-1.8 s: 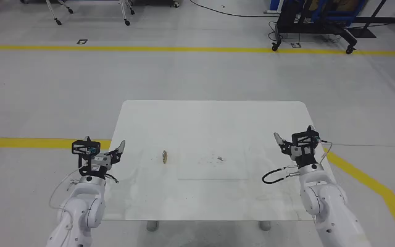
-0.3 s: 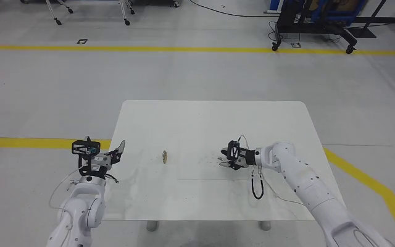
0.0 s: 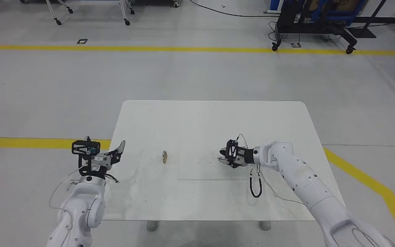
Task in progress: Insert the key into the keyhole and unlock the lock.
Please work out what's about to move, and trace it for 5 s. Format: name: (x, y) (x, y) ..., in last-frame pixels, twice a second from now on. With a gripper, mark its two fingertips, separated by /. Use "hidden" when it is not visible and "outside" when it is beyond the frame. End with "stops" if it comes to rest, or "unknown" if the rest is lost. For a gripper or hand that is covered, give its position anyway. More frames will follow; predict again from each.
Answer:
small silver key: (221, 159) (222, 157) (222, 156) (222, 156) (222, 156) (221, 156) (219, 153) (218, 147) (216, 141) (210, 135) (201, 132)
robot's left gripper: (89, 137)/(128, 141) (89, 137)/(128, 141) (89, 137)/(128, 141) (140, 134)/(172, 156) (164, 140)/(190, 168) (184, 141)/(202, 168) (186, 141)/(204, 168) (184, 134)/(206, 159) (170, 123)/(197, 145) (181, 132)/(191, 151) (189, 132)/(184, 140)
robot's right gripper: (219, 162)/(221, 152) (219, 156)/(219, 155) (220, 154)/(220, 154) (220, 154)/(220, 154) (220, 154)/(220, 154) (219, 154)/(219, 154) (219, 150)/(219, 150) (218, 149)/(218, 149) (217, 133)/(217, 132) (214, 132)/(214, 131) (204, 128)/(204, 128)

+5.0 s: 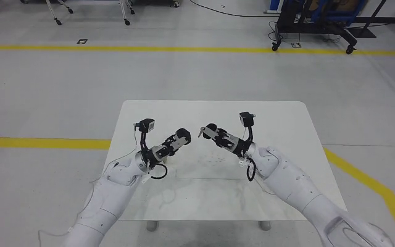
small silver key: (201, 132) (196, 133) (193, 135) (192, 134) (192, 138) (194, 146) (198, 152) (199, 152) (212, 144) (225, 136) (226, 135)
robot's left gripper: (189, 132)/(184, 140) (190, 135)/(190, 144) (191, 136)/(192, 139) (191, 137)/(191, 137) (188, 138)/(188, 139) (194, 150)/(195, 150) (197, 152)/(197, 152) (197, 152)/(197, 152) (192, 143)/(195, 149) (156, 141)/(183, 159) (152, 147)/(180, 159)
robot's right gripper: (204, 128)/(204, 128) (199, 129)/(199, 129) (195, 132)/(195, 132) (196, 132)/(196, 131) (200, 140)/(197, 130) (201, 157)/(205, 141) (198, 153)/(200, 147) (199, 150)/(199, 150) (201, 151)/(201, 151) (226, 136)/(226, 136) (230, 134)/(230, 133)

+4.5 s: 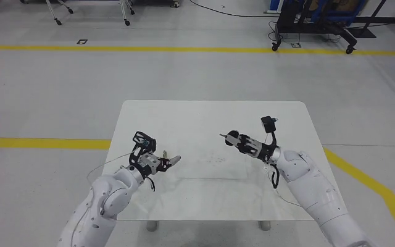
brass padlock: (165, 157) (165, 157) (165, 157) (165, 157) (168, 156) (168, 156) (168, 156) (170, 155) (176, 153) (183, 150) (186, 145)
robot's left gripper: (156, 141)/(183, 159) (152, 147)/(180, 159) (164, 150)/(168, 152) (167, 151)/(167, 151) (171, 150)/(172, 150) (166, 151)/(173, 155) (166, 152)/(168, 153) (171, 149)/(171, 149) (178, 147)/(178, 147) (182, 145)/(183, 145) (183, 141)/(184, 141)

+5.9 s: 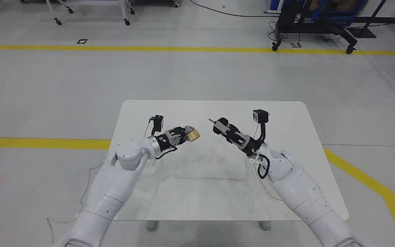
small silver key: (214, 122) (218, 118) (220, 118) (219, 126) (216, 137) (215, 136) (215, 134) (215, 134) (215, 135) (209, 136) (218, 128)
brass padlock: (192, 134) (199, 132) (202, 130) (204, 128) (206, 126) stops
robot's left gripper: (194, 128)/(194, 128) (205, 126)/(205, 126) (205, 125)/(205, 125) (210, 122)/(209, 121) (208, 120)/(208, 120) (208, 121)/(208, 121) (209, 122)/(209, 122) (209, 123)/(209, 123) (210, 124)/(210, 123) (209, 122)/(209, 122) (207, 119)/(207, 119)
robot's right gripper: (215, 122)/(215, 122) (221, 117)/(221, 117) (222, 116)/(222, 116) (230, 125)/(230, 125) (217, 137)/(217, 137) (216, 135)/(216, 135) (215, 133)/(215, 134) (216, 133)/(216, 133) (216, 132)/(216, 132) (210, 133)/(210, 133) (217, 127)/(217, 127)

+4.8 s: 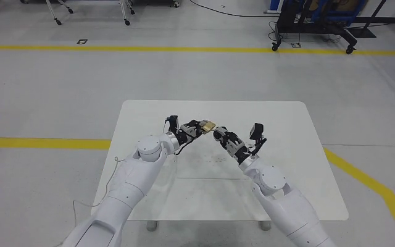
small silver key: (215, 130) (221, 126) (221, 125) (218, 127) (215, 129) (216, 131) (214, 133) (214, 133) (211, 137) (217, 133) (215, 135)
robot's right gripper: (217, 127)/(217, 127) (224, 122)/(224, 123) (224, 121)/(224, 121) (219, 124)/(219, 124) (216, 128)/(216, 128) (221, 130)/(222, 130) (215, 132)/(216, 132) (214, 131)/(215, 131) (212, 136)/(213, 136) (217, 131)/(217, 131) (216, 132)/(216, 132)

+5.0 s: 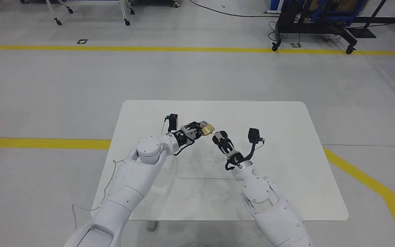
robot's right gripper: (216, 132)/(216, 132) (222, 127)/(222, 128) (219, 126)/(219, 126) (216, 129)/(217, 129) (214, 133)/(214, 133) (210, 140)/(210, 140) (210, 139)/(210, 140) (211, 138)/(211, 138) (211, 138)/(211, 138) (213, 136)/(213, 137) (213, 133)/(213, 140)

